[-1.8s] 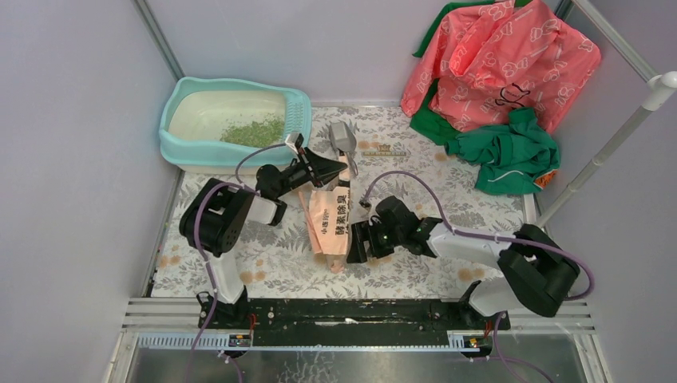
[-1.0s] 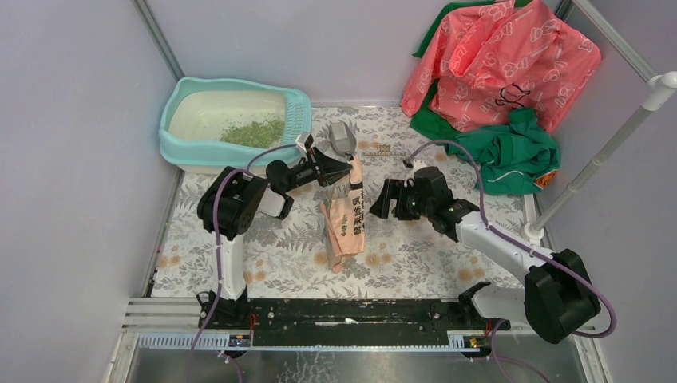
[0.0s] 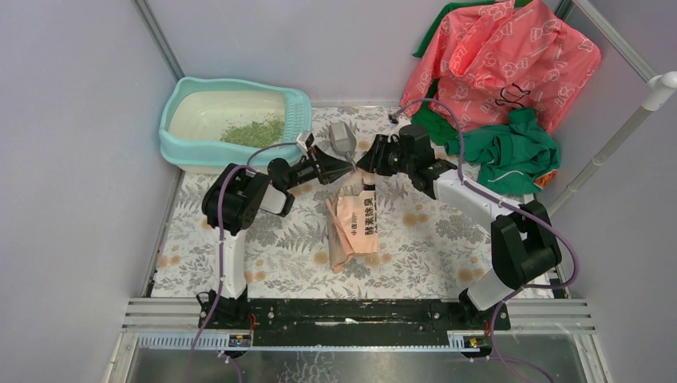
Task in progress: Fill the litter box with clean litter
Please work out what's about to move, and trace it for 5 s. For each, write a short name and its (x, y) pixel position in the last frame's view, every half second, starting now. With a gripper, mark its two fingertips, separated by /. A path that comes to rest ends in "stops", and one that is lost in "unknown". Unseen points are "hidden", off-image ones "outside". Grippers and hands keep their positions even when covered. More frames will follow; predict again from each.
robot's left gripper: (349, 161)/(349, 160) (346, 171)/(345, 170) (340, 186)/(340, 184) (339, 194)/(340, 191) (340, 200)/(340, 200) (338, 206)/(338, 206) (336, 210)/(336, 210) (337, 210)/(337, 210) (338, 211)/(338, 211) (341, 210)/(341, 210) (346, 212)/(346, 211)
robot's right gripper: (358, 164)/(366, 165) (350, 161)/(363, 163) (348, 159)/(360, 161) (346, 158)/(358, 161) (344, 159)/(357, 162) (347, 165)/(360, 168) (349, 165)/(359, 168) (349, 164)/(359, 167) (352, 170)/(353, 171) (352, 172)/(359, 173) (355, 178)/(361, 178)

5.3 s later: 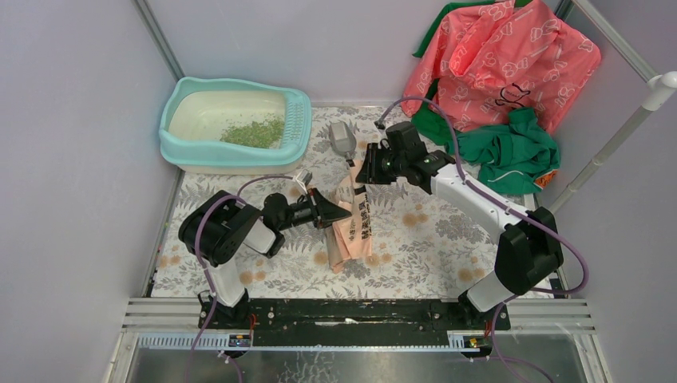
peach litter bag: (350, 225) (350, 225) (351, 225) (351, 226) (354, 226) (357, 225) (365, 229) (369, 232) stops
robot's left gripper: (351, 211)/(351, 211) (352, 212)/(352, 211) (353, 213)/(353, 212) (353, 214)/(353, 212) (348, 214)/(349, 211) (354, 182)/(357, 179) (368, 189)/(372, 186) (362, 192)/(367, 190) (367, 191)/(372, 189) (369, 192)/(373, 191) (364, 195)/(368, 194)
robot's right gripper: (356, 180)/(363, 180) (356, 183)/(362, 183) (357, 185)/(362, 185) (359, 189)/(359, 189) (363, 190)/(363, 190) (367, 193)/(367, 193) (380, 200)/(380, 200) (392, 210)/(392, 210) (394, 216)/(394, 216) stops

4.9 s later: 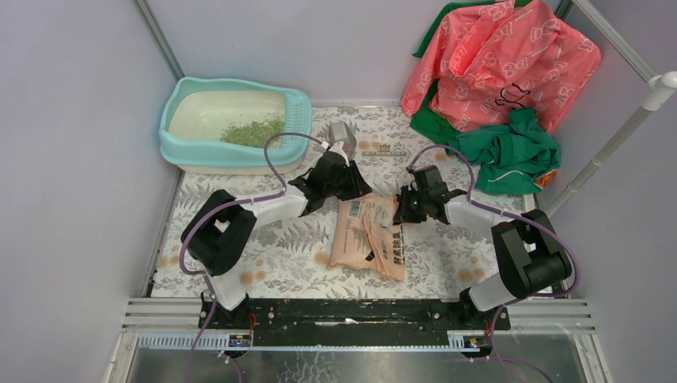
peach litter bag: (368, 236) (368, 236) (366, 236) (355, 236) (350, 235) stops
robot's left gripper: (365, 190)/(370, 189) (367, 203)/(371, 202) (362, 203)/(366, 202) (346, 205)/(349, 203) (329, 209)/(334, 207) (326, 211)/(331, 209) (326, 211)/(332, 210) (323, 212)/(342, 206) stops
robot's right gripper: (394, 219)/(396, 220) (391, 222)/(397, 223) (390, 223)/(391, 224) (375, 223)/(376, 223) (363, 222)/(369, 223) (376, 213)/(391, 215) (387, 183)/(403, 187) (382, 148)/(396, 151) (380, 141)/(398, 142) (372, 148)/(390, 148) (378, 147)/(390, 147)

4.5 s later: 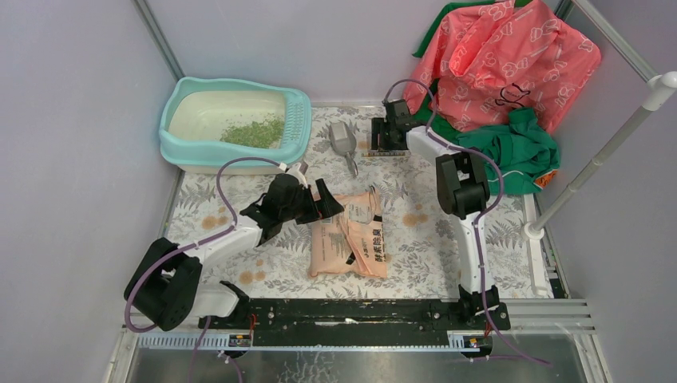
long bag sealing clip: (384, 152) (387, 146) (389, 140) (395, 176) (398, 195) (395, 199) (391, 200) (387, 201) (378, 199) (359, 193) (354, 210)
robot's left gripper: (324, 214)/(344, 208) (324, 214)/(344, 209) (326, 199)/(344, 198) (349, 215)/(369, 223) (370, 220)/(395, 231) (375, 205)/(396, 214) (380, 204)/(396, 210) (383, 201)/(384, 202) (377, 198)/(378, 198) (351, 190)/(352, 190) (339, 207)/(339, 207)
robot's right gripper: (373, 148)/(390, 148) (378, 147)/(390, 147) (383, 132)/(396, 134) (389, 166)/(400, 172) (397, 182)/(404, 192) (393, 186)/(401, 196) (386, 191)/(394, 200) (384, 190)/(392, 199) (380, 188)/(389, 198) (375, 193)/(390, 202) (374, 207)/(390, 209)

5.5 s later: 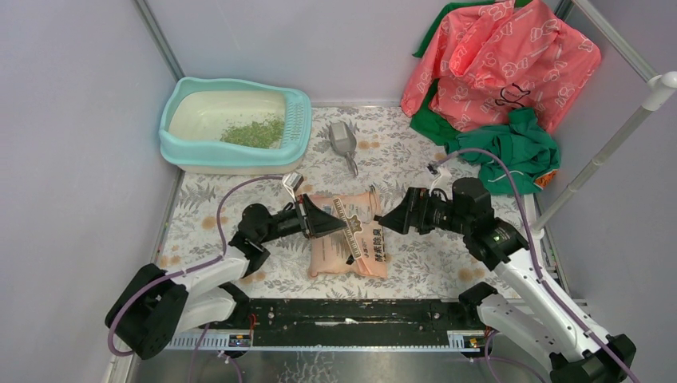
long bag sealing clip: (348, 227) (349, 229) (350, 236) (353, 240) (355, 239) hidden hidden hidden hidden hidden (412, 225)
robot's right gripper: (380, 221)/(397, 218) (376, 220)/(396, 221) (388, 226)/(410, 225) (391, 232)/(415, 234) (389, 235)/(411, 237) (378, 233)/(397, 234) (391, 215)/(415, 220) (410, 231)/(424, 238) (411, 231)/(422, 238) (413, 229)/(421, 235) (419, 222)/(419, 222)

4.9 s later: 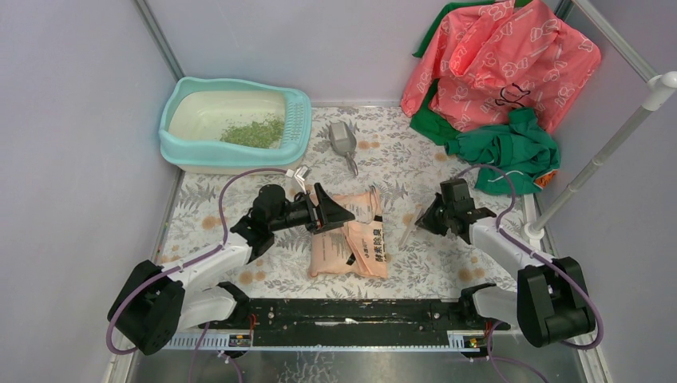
long bag sealing clip: (410, 226) (415, 217) (409, 210) (387, 216) (369, 219) (361, 221) (355, 223) (351, 225) stops
robot's left gripper: (345, 223)/(355, 216) (359, 224)/(375, 223) (364, 222)/(388, 227) (355, 230)/(364, 232) (358, 231)/(355, 233) (356, 226)/(354, 229) (353, 224)/(355, 225) (353, 222)/(353, 222) (354, 222)/(354, 222) (351, 222)/(351, 222) (348, 222)/(348, 222)
robot's right gripper: (418, 223)/(418, 224) (429, 203)/(429, 203) (423, 205)/(423, 205) (397, 211)/(397, 211) (375, 215)/(375, 215) (372, 216)/(372, 216) (364, 219)/(364, 219) (360, 220)/(360, 220) (359, 219)/(359, 219) (358, 221)/(367, 221) (358, 225)/(366, 225)

